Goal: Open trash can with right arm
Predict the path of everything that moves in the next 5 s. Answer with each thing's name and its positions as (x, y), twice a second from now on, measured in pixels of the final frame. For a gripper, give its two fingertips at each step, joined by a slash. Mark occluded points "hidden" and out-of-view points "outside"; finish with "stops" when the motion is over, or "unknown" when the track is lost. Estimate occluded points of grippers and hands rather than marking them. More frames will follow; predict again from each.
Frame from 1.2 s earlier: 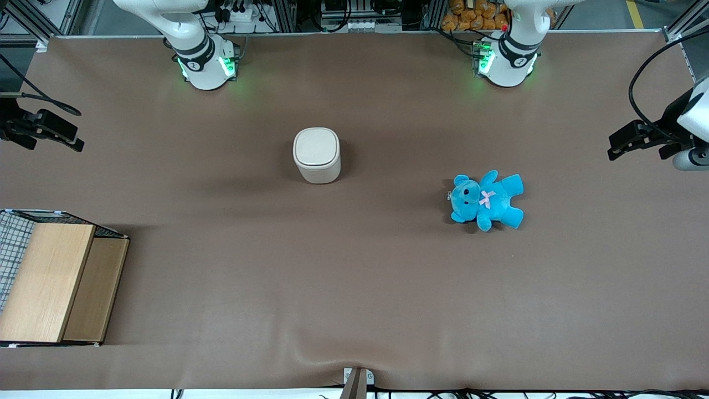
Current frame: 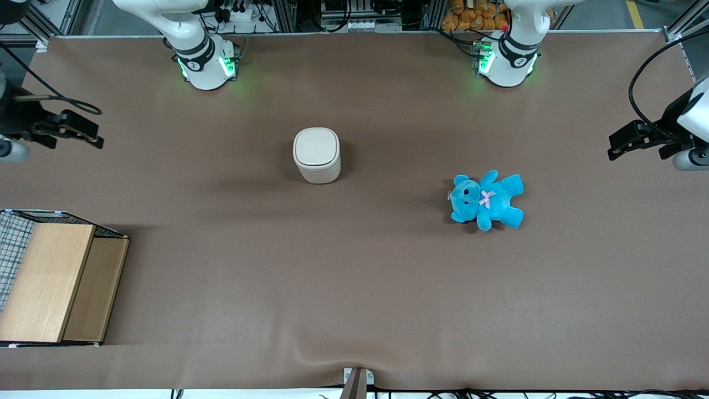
gripper: (58, 145)/(101, 144) (112, 145)/(153, 142) (177, 150)/(206, 147) (246, 145)/(251, 145) (280, 145)/(280, 145) (298, 154)/(298, 154) (298, 152)/(298, 152) (304, 146)/(304, 146) (303, 148)/(303, 148) (303, 149)/(303, 149) (305, 138)/(305, 138)

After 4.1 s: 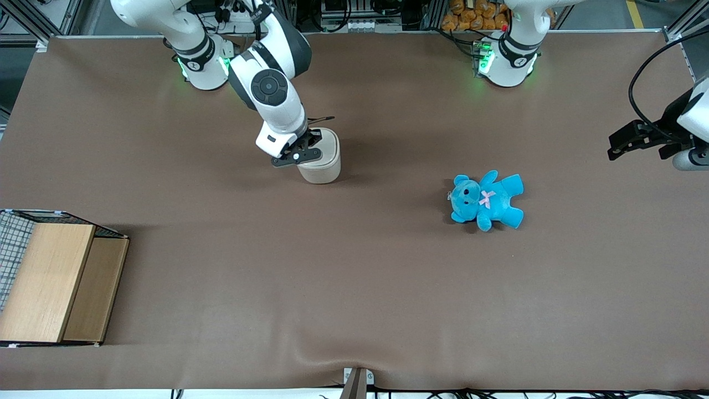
gripper: (303, 150)/(304, 150) (301, 145)/(301, 145) (308, 136)/(309, 136) (248, 144)/(273, 146) (162, 153)/(197, 164) (89, 133)/(129, 142) (57, 116)/(98, 123) (42, 105)/(84, 109) (35, 124)/(79, 128) (29, 127)/(74, 132) (27, 132)/(72, 136)

